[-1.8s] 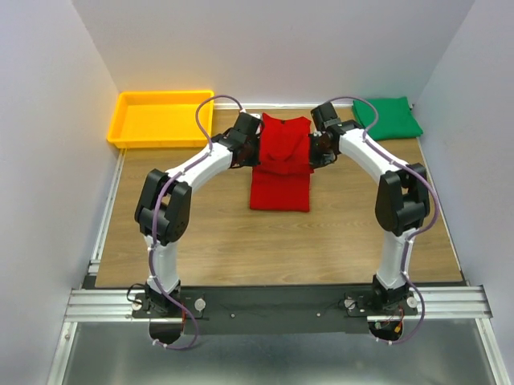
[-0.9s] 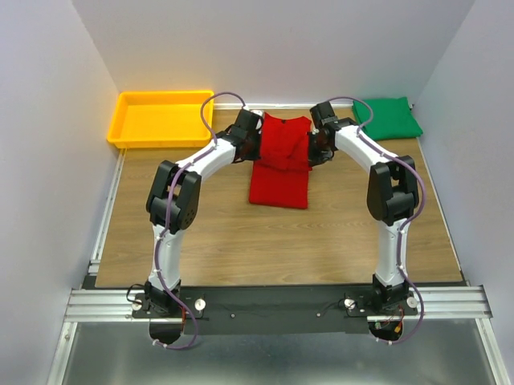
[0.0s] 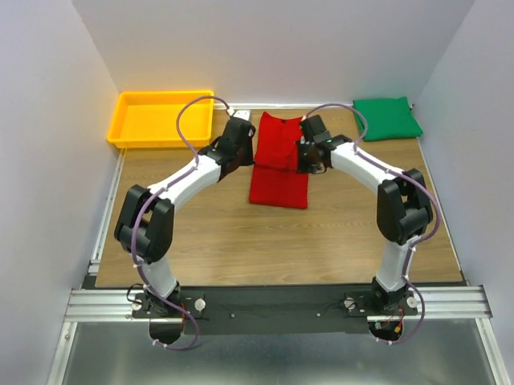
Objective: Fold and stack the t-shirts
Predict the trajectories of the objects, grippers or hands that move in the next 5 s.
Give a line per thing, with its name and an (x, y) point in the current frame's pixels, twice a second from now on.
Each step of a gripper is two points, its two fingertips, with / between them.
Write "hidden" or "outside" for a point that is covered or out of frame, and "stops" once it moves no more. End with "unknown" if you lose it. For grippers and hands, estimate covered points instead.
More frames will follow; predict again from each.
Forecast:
robot's left gripper: (249, 157)/(251, 157) (261, 200)/(261, 200) (261, 202)/(261, 202) (260, 198)/(260, 198) (258, 201)/(258, 201) (249, 199)/(249, 199) (231, 181)/(237, 179) (245, 172)/(250, 171) (271, 156)/(273, 155) (261, 160)/(263, 159) (239, 158)/(253, 157)
robot's right gripper: (297, 172)/(299, 172) (282, 175)/(282, 175) (282, 139)/(283, 139) (291, 160)/(293, 161) (293, 204)/(295, 206) (293, 194)/(295, 197) (262, 207)/(265, 210) (274, 173)/(276, 177) (289, 157)/(290, 162) (301, 156)/(303, 161) (310, 179)/(317, 182)

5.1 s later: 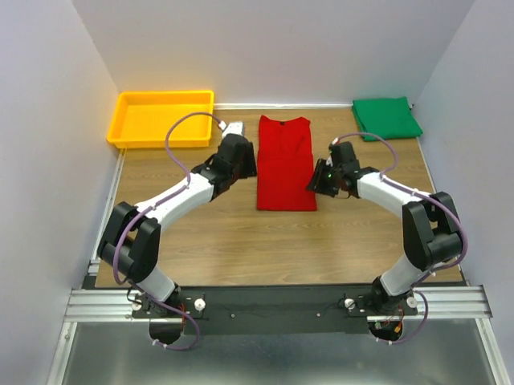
red t-shirt: (286, 165) (286, 165) (286, 165) (286, 165) (286, 165) (286, 165) (286, 165) (285, 165) (285, 165) (275, 204) (275, 224)
robot's left gripper: (239, 167)/(254, 166) (240, 192)/(255, 192) (243, 193)/(258, 193) (244, 193)/(259, 193) (245, 194)/(260, 195) (252, 202)/(266, 203) (258, 203)/(267, 203) (256, 207)/(264, 207) (263, 208)/(263, 208) (259, 251)/(259, 251) (259, 265)/(259, 265)
robot's right gripper: (308, 189)/(316, 191) (311, 209)/(320, 210) (312, 209)/(321, 210) (309, 205)/(318, 206) (311, 207)/(313, 207) (311, 207)/(311, 207) (311, 207)/(311, 207) (311, 207)/(311, 207) (311, 207)/(311, 207) (308, 238)/(308, 238) (312, 247)/(312, 247)

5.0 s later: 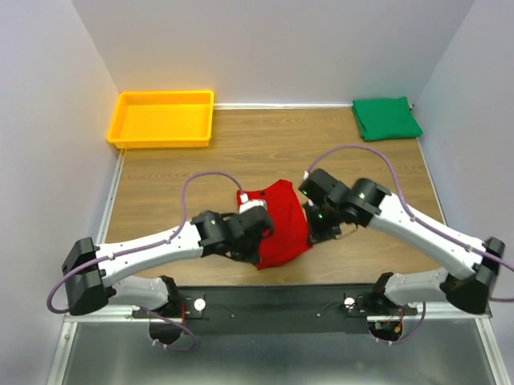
red t-shirt: (275, 225) (275, 203) (275, 192) (280, 201) (276, 216) (274, 224) (275, 215) (277, 213) (277, 211) (280, 207) (282, 205)
robot's left gripper: (258, 261)/(258, 261) (253, 209)/(253, 209) (250, 191)/(250, 191) (263, 233)/(263, 233) (271, 282)/(271, 282) (254, 213)/(254, 213) (251, 197)/(251, 197) (262, 188)/(262, 188) stops
robot's right gripper: (310, 243)/(310, 243) (300, 190)/(300, 190) (299, 176)/(299, 176) (316, 223)/(316, 223) (321, 262)/(321, 262) (302, 204)/(302, 204) (302, 197)/(302, 197) (306, 211)/(306, 211) (306, 212)/(306, 212) (311, 203)/(311, 203) (314, 199)/(316, 199)

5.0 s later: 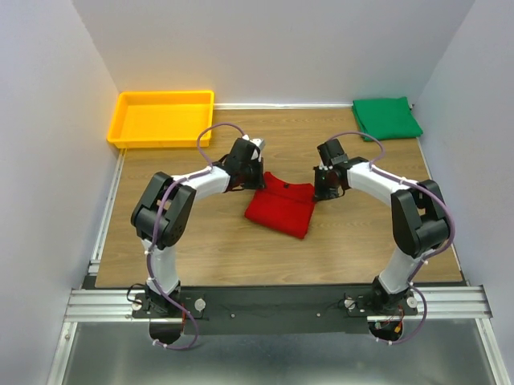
red t-shirt: (282, 205) (276, 200) (276, 198) (277, 197) (282, 193) (283, 194) stops
robot's left gripper: (264, 185)/(264, 185) (254, 169)/(265, 169) (259, 183)/(260, 183) (264, 175)/(264, 175) (266, 173)/(267, 173) (268, 204)/(269, 204) (258, 213)/(260, 212) (247, 198)/(250, 198) (258, 194)/(260, 194) (260, 202)/(261, 201) (262, 183)/(272, 183)
robot's right gripper: (314, 199)/(316, 199) (316, 176)/(324, 176) (294, 188)/(299, 188) (292, 181)/(295, 183) (300, 168)/(302, 171) (295, 200)/(297, 205) (303, 201)/(304, 205) (265, 198)/(268, 203) (270, 178)/(274, 183) (301, 171)/(305, 177) (319, 165)/(329, 172)

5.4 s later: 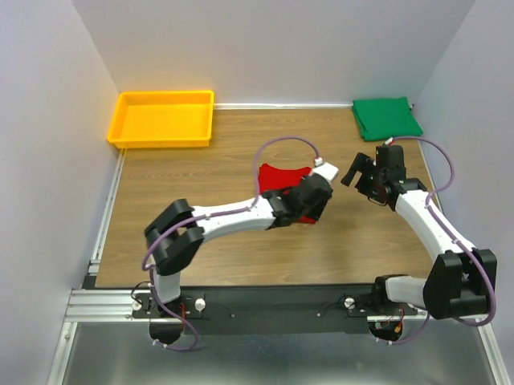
red t-shirt: (287, 193) (287, 193) (287, 193) (286, 193) (285, 192) (289, 192) (303, 181) (324, 157) (345, 135) (362, 124) (374, 120)
robot's left gripper: (308, 200)/(319, 207) (310, 213)/(319, 221) (313, 219)/(313, 219) (305, 217)/(305, 217) (306, 214)/(306, 214) (308, 215)/(308, 215) (261, 155)/(270, 159) (175, 159)/(202, 156) stops
robot's right gripper: (344, 181)/(366, 192) (349, 197)/(372, 209) (342, 200)/(364, 212) (320, 197)/(333, 212) (307, 191)/(314, 206) (306, 203)/(306, 203) (323, 184)/(323, 184) (347, 153)/(347, 153) (365, 125)/(365, 125) (380, 111)/(380, 111) (395, 112)/(395, 112)

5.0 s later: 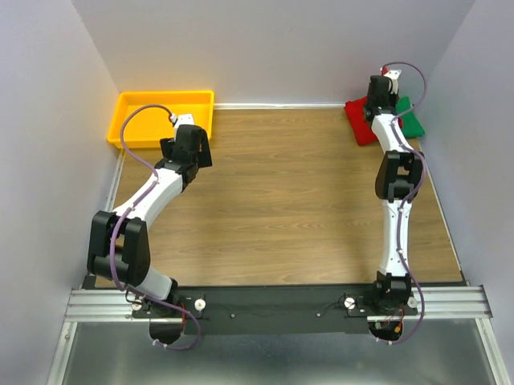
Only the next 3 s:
red t-shirt: (374, 120) (382, 119) (386, 117) stops
robot's left gripper: (176, 160)/(200, 157) (177, 162)/(201, 158) (177, 162)/(201, 159) (175, 158)/(200, 154) (162, 145)/(189, 138) (149, 170)/(174, 165) (145, 190)/(168, 184)
robot's right gripper: (394, 111)/(394, 111) (403, 116)/(403, 116) (406, 115)/(409, 116) (414, 110)/(429, 116) (434, 90)/(462, 109) (434, 174)/(463, 190) (411, 186)/(439, 198)

